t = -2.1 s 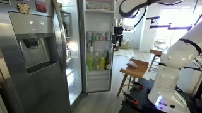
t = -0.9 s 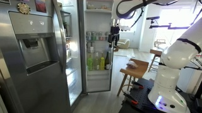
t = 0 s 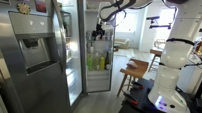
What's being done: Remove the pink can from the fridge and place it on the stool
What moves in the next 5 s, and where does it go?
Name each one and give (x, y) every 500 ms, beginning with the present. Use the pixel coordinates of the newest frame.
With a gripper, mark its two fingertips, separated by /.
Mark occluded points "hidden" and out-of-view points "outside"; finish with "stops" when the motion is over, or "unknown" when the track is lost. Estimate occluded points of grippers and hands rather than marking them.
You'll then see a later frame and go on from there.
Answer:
gripper: (100, 39)/(94, 41) (94, 36)/(88, 37) (94, 33)/(88, 34) (98, 30)/(91, 31) (102, 29)/(95, 30) (106, 28)/(99, 29) (108, 29)/(102, 30) (108, 31)/(102, 31) (107, 32)/(101, 32) (106, 33)/(100, 34) (105, 34)/(100, 35)

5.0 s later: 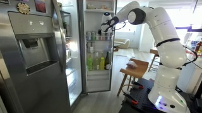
pink can: (101, 36) (101, 36) (101, 36) (102, 36) (102, 36) (102, 36) (101, 31) (100, 29) (103, 31) (107, 33) (114, 37)
gripper: (105, 34)/(100, 35) (104, 35)/(100, 35) (105, 34)/(100, 35) (105, 33)/(100, 34) (104, 34)/(100, 35) (104, 33)/(99, 34) (103, 29)/(98, 30) (102, 26)/(98, 27) (102, 27)/(98, 28) (108, 30)/(103, 31) (118, 33)/(112, 34)

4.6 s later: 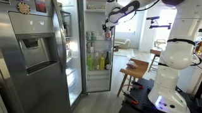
pink can: (108, 34) (115, 37) (122, 41) (128, 44) (133, 45) (137, 47) (140, 48) (139, 48) (138, 49) (138, 50) (139, 52)
gripper: (110, 31)/(105, 32) (119, 33)/(114, 35) (125, 38)/(120, 40) (131, 41)/(125, 42) (135, 43)/(129, 44) (141, 44)/(136, 45) (143, 45)/(137, 46) (142, 45)/(137, 46) (140, 46)/(135, 47) (141, 48)/(136, 48) (142, 50)/(137, 51)

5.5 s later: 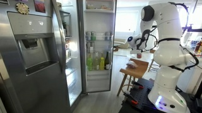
pink can: (139, 55) (138, 57) (136, 60) (137, 62) (137, 63) (138, 65) (137, 66) stops
gripper: (142, 52)/(137, 53) (139, 54)/(135, 55) (139, 57)/(134, 57) (139, 59)/(135, 59) (141, 61)/(137, 62) (141, 63)/(137, 63) (140, 64)/(135, 64) (139, 65)/(135, 65) (139, 66)/(135, 66) (139, 65)/(134, 65) (139, 64)/(134, 63)

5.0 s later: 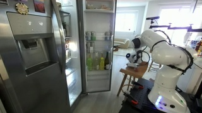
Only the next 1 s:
gripper: (139, 64)/(134, 63) (139, 59)/(134, 59) (138, 54)/(132, 55)

